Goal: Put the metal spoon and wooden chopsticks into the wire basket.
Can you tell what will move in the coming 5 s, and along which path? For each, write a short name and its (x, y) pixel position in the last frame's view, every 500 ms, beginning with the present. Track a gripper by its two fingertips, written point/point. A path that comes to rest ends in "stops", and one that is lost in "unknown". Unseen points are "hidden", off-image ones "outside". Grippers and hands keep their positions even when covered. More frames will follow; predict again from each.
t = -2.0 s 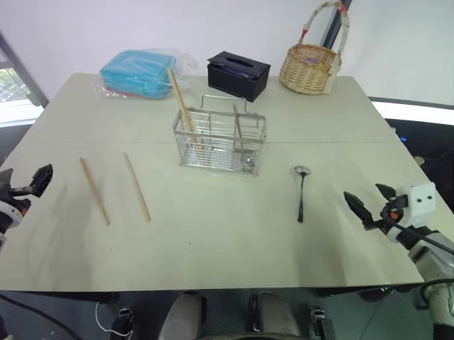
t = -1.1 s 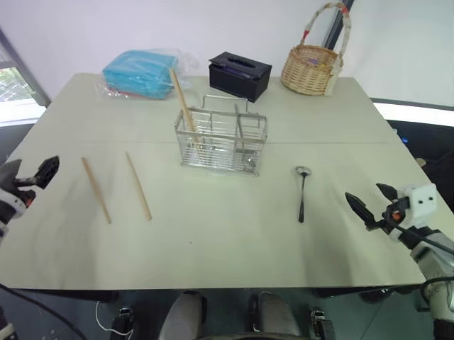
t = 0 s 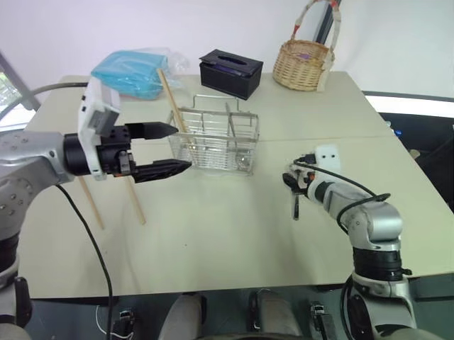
metal spoon: (297, 188) (294, 186) (317, 132) (250, 76) hidden (243, 130) (248, 128) (256, 129) (259, 129) (259, 129) (264, 127)
wooden chopstick: (89, 196) (84, 198) (82, 198) (76, 201) (75, 202) (77, 200) (80, 197) (87, 194) (92, 193) (87, 186) (104, 60)
wooden chopstick: (132, 190) (127, 191) (124, 192) (119, 193) (118, 193) (121, 192) (124, 191) (131, 188) (134, 188) stops
left gripper: (192, 164)/(178, 130) (196, 171)/(184, 136) (195, 159)/(182, 124) (190, 141)/(172, 109) (184, 132)/(162, 100) (139, 121)/(110, 100) (71, 111)/(32, 106) (90, 169)/(62, 170) (85, 171)/(74, 171) (77, 162)/(72, 162) (82, 1)/(75, 0)
right gripper: (283, 174)/(305, 161) (288, 174)/(297, 170) (314, 117)/(321, 113) (244, 62)/(251, 61) (211, 67)/(233, 65) (232, 105)/(250, 90) (260, 158)/(266, 124) (264, 192)/(267, 158) (264, 194)/(268, 161) (265, 189)/(270, 154) (275, 166)/(285, 134)

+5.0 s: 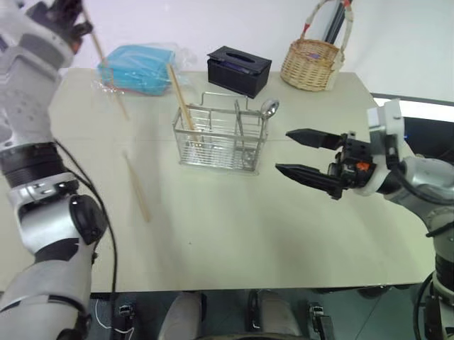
wooden chopstick: (104, 60) (172, 58) (187, 60) (189, 107) (184, 106) (184, 106) (190, 106) (191, 105) (192, 104) (187, 104) (189, 106)
wooden chopstick: (137, 187) (131, 188) hidden hidden (134, 188) (134, 188) (135, 187) (130, 139) (119, 25) (182, 60) (187, 108)
left gripper: (82, 1)/(75, 0) (172, 0)/(167, 0) (189, 11)/(184, 11) (200, 32)/(174, 31) (100, 55)/(65, 55) (128, 143)/(105, 144) (131, 160)/(123, 160) (121, 113)/(115, 113) (96, 0)/(90, 0) (179, 14)/(174, 15) (208, 26)/(176, 31)
right gripper: (275, 166)/(285, 134) (279, 157)/(294, 127) (281, 150)/(297, 123) (283, 147)/(299, 120) (279, 149)/(294, 123) (274, 169)/(285, 139) (271, 173)/(282, 144) (272, 163)/(285, 133) (277, 142)/(295, 115) (286, 140)/(305, 115) (288, 133)/(308, 109)

